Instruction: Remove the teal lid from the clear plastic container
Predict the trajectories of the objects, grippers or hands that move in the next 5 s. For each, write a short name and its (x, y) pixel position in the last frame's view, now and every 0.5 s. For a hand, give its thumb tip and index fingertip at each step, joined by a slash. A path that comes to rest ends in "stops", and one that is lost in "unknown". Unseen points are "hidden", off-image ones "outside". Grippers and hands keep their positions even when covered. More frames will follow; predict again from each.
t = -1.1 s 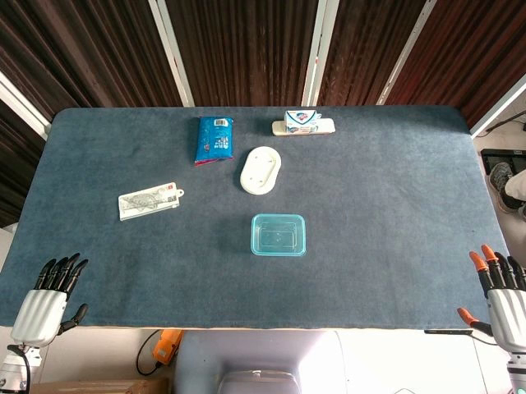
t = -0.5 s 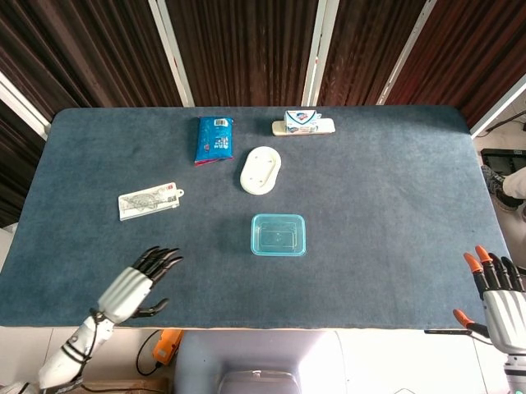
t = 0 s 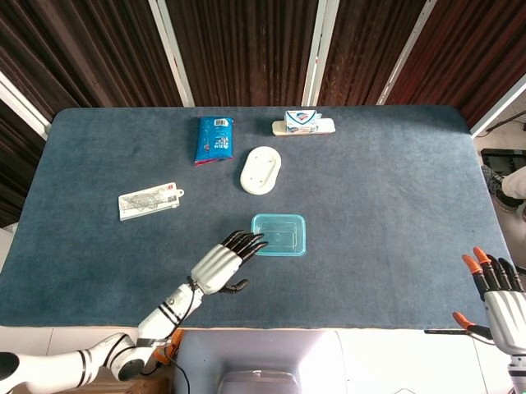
teal plastic lid: (278, 235) (278, 235) (278, 234) (278, 234) (278, 234) (276, 239) (268, 255) (265, 261) (267, 265) stops
clear plastic container: (278, 235) (278, 235) (278, 235) (278, 235) (278, 234) (276, 240) (268, 256) (265, 262) stops
left robot hand: (247, 281)/(267, 243) (263, 263)/(280, 225) (267, 256)/(283, 218) (266, 255)/(283, 217) (266, 255)/(282, 216) (264, 260)/(281, 220) (256, 277)/(272, 235) (252, 284)/(268, 241) (255, 288)/(269, 245) stops
right robot hand: (454, 314)/(464, 256) (457, 313)/(468, 254) (457, 315)/(465, 256) (454, 317)/(463, 258) (448, 316)/(454, 256) (425, 306)/(422, 250) (364, 287)/(344, 246) (320, 289)/(306, 263) (294, 290)/(283, 271) (290, 292)/(279, 272) (288, 290)/(277, 270)

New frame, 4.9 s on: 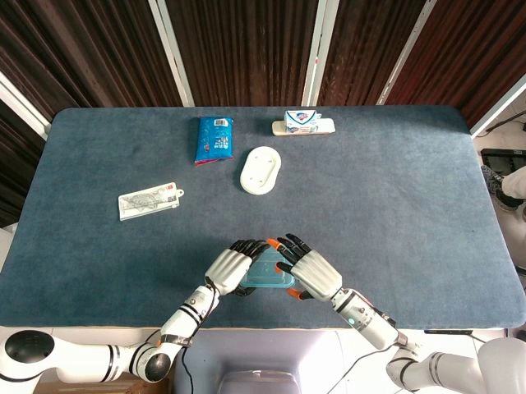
teal plastic lid: (267, 265) (267, 265) (268, 265) (269, 263) (272, 264) (272, 264) (272, 265) (278, 261) (304, 240) (344, 242) (341, 243)
clear plastic container: (267, 265) (267, 266) (268, 265) (269, 264) (273, 265) (275, 269) (279, 275) (293, 295) stops
left robot hand: (255, 288)/(270, 245) (255, 288)/(270, 246) (255, 288)/(270, 246) (254, 288)/(269, 246) (253, 291)/(271, 252) (251, 293)/(271, 255) (247, 290)/(267, 252) (239, 277)/(257, 238) (217, 259)/(233, 218) (162, 241)/(169, 198) (127, 253)/(129, 210)
right robot hand: (288, 291)/(277, 270) (286, 289)/(276, 268) (285, 286)/(277, 266) (286, 281)/(280, 261) (287, 273)/(280, 260) (287, 270)/(279, 260) (286, 266)/(280, 258) (288, 255)/(283, 250) (316, 235)/(312, 227) (356, 234)/(353, 219) (375, 250)/(371, 204)

